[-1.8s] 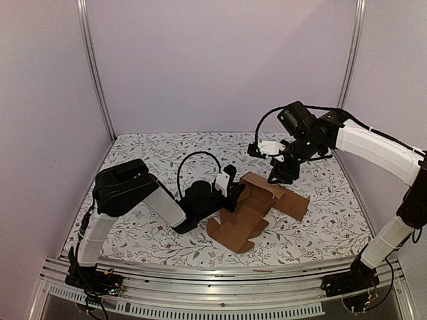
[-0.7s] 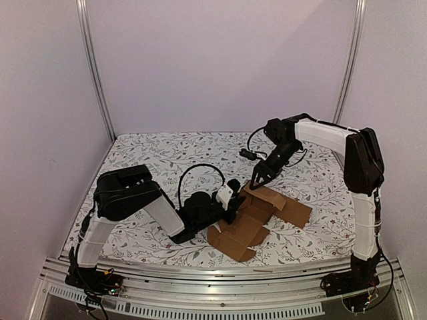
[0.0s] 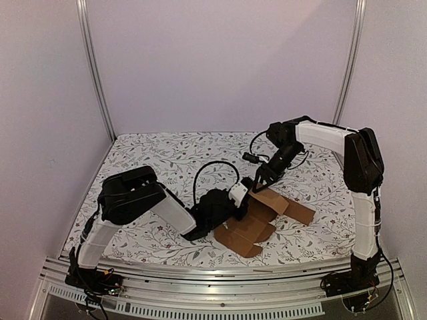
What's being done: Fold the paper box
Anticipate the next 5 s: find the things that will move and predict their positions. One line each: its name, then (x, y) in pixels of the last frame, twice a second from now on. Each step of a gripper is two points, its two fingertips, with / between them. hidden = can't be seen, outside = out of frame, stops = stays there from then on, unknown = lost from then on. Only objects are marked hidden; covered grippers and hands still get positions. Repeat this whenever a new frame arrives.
robot's left gripper: (250, 192)/(252, 194) (250, 191)/(254, 194) (251, 190)/(256, 194) (252, 194)/(255, 197) (254, 194)/(255, 194) (248, 199)/(251, 201) (245, 199)/(249, 201) (249, 196)/(252, 198) (250, 195)/(250, 196) (237, 198)/(247, 203) (238, 190)/(251, 201)
robot's right gripper: (254, 192)/(259, 190) (254, 192)/(259, 190) (255, 192)/(261, 191) (254, 192)/(260, 190) (255, 192)/(261, 192) (251, 195)/(258, 197) (250, 196)/(256, 198) (250, 196)/(256, 198) (250, 196)/(257, 198) (252, 192)/(259, 194) (265, 173)/(272, 172)

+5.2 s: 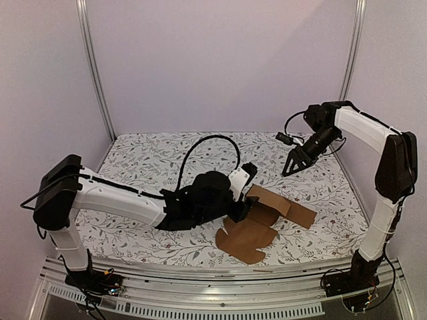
brown cardboard box: (260, 223) (260, 223) (264, 227) (231, 214) (210, 210) (206, 209) (206, 207) (212, 205) (209, 217) (206, 222) (207, 224)
robot's left gripper: (244, 187)/(257, 198) (245, 181)/(257, 187) (246, 189)/(256, 195) (214, 186)/(226, 192) (187, 166)/(200, 170) (171, 177)/(183, 181) (166, 206)/(172, 208) (182, 217)/(187, 218) (203, 219)/(204, 220) (182, 172)/(194, 177) (182, 189)/(193, 195)
robot's right gripper: (283, 175)/(290, 173) (304, 206)/(311, 196) (303, 206)/(305, 203) (264, 184)/(264, 184) (242, 185)/(243, 180) (253, 196)/(255, 189) (251, 185)/(252, 185) (248, 181)/(248, 181) (244, 187)/(244, 187) (245, 193)/(245, 193) (245, 195)/(245, 194)

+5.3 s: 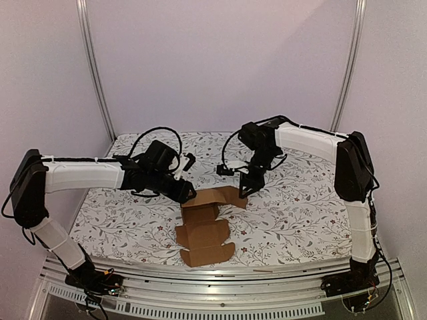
brown cardboard box: (208, 225) (210, 225) (210, 229) (208, 233) (207, 234) (208, 233) (214, 228) (216, 225) (216, 222) (215, 216) (214, 213)
robot's left gripper: (185, 191)/(195, 196) (189, 190)/(198, 194) (192, 193)/(200, 195) (193, 195)/(201, 197) (194, 196)/(201, 197) (194, 196)/(202, 196) (196, 196)/(203, 196) (195, 198)/(203, 197) (195, 197)/(201, 195) (197, 190)/(200, 186) (199, 186)/(200, 180)
robot's right gripper: (241, 198)/(241, 194) (255, 182)/(256, 178) (249, 208)/(249, 201) (239, 213)/(238, 205) (230, 217)/(230, 208) (226, 217)/(228, 209) (221, 210)/(225, 203) (217, 208)/(222, 200) (214, 205)/(217, 197) (213, 200)/(216, 193) (215, 193)/(216, 190)

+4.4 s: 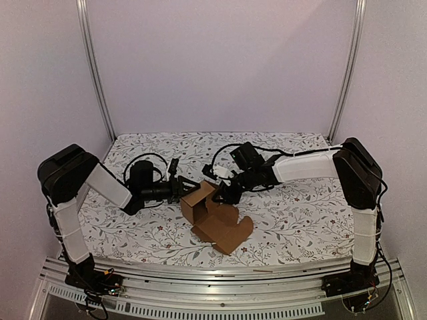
brown cardboard box: (215, 217) (214, 213) (215, 212) (214, 213) (215, 211) (215, 206) (231, 210) (274, 215) (279, 216) (273, 215) (288, 217)
robot's left gripper: (197, 191)/(200, 187) (199, 186)/(200, 181) (197, 186)/(198, 180) (194, 189)/(195, 183) (191, 190)/(193, 184) (192, 186)/(193, 180) (181, 178)/(183, 172) (160, 176)/(166, 172) (162, 184)/(169, 180) (165, 187)/(172, 185) (163, 188)/(171, 187)
robot's right gripper: (213, 200)/(216, 193) (215, 194)/(216, 191) (211, 195)/(214, 189) (208, 200)/(211, 190) (208, 204)/(211, 195) (208, 194)/(209, 192) (219, 195)/(220, 194) (267, 213)/(267, 212) (272, 214)/(272, 211) (260, 204)/(260, 203) (282, 212)/(282, 211)

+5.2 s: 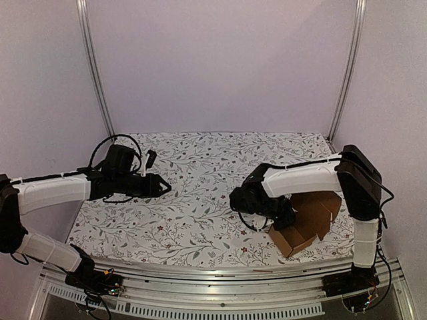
brown cardboard box: (303, 219) (290, 213) (286, 211) (286, 211) (286, 211) (286, 210) (286, 209) (287, 206) stops
robot's left gripper: (163, 190)/(171, 189) (163, 189)/(172, 188) (167, 194)/(175, 194) (164, 186)/(172, 185) (166, 188)/(175, 188) (166, 188)/(175, 188) (167, 189)/(176, 189) (168, 190)/(177, 190) (168, 191)/(177, 191) (185, 189)/(194, 191) (194, 173)/(217, 183)
robot's right gripper: (292, 217)/(290, 212) (276, 217)/(274, 210) (276, 222)/(274, 215) (266, 202)/(262, 175) (267, 215)/(260, 201) (267, 221)/(262, 211) (268, 218)/(265, 213) (266, 214)/(265, 212) (268, 210)/(264, 201) (271, 178)/(270, 158) (299, 172)/(305, 156)

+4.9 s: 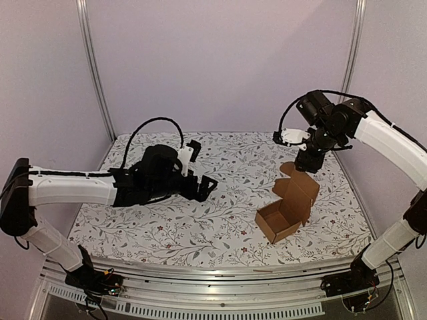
brown cardboard box: (289, 204) (294, 209) (274, 194) (250, 194) (241, 191) (238, 182) (241, 193) (229, 198) (222, 201) (218, 203) (214, 205)
robot's left gripper: (194, 175)/(217, 185) (208, 177)/(222, 184) (211, 181)/(225, 191) (207, 180)/(222, 192) (209, 178)/(222, 188) (220, 179)/(225, 182) (200, 169)/(213, 183) (184, 176)/(195, 191) (200, 183)/(208, 199) (211, 191)/(213, 198) (212, 196)/(212, 197)
robot's right gripper: (298, 169)/(304, 152) (303, 178)/(304, 175) (276, 166)/(276, 166) (248, 168)/(248, 168) (245, 164)/(245, 163) (242, 157)/(242, 157) (245, 165)/(245, 164) (241, 166)/(241, 166) (237, 168)/(237, 168) (232, 168)/(232, 167) (231, 167)/(231, 166)

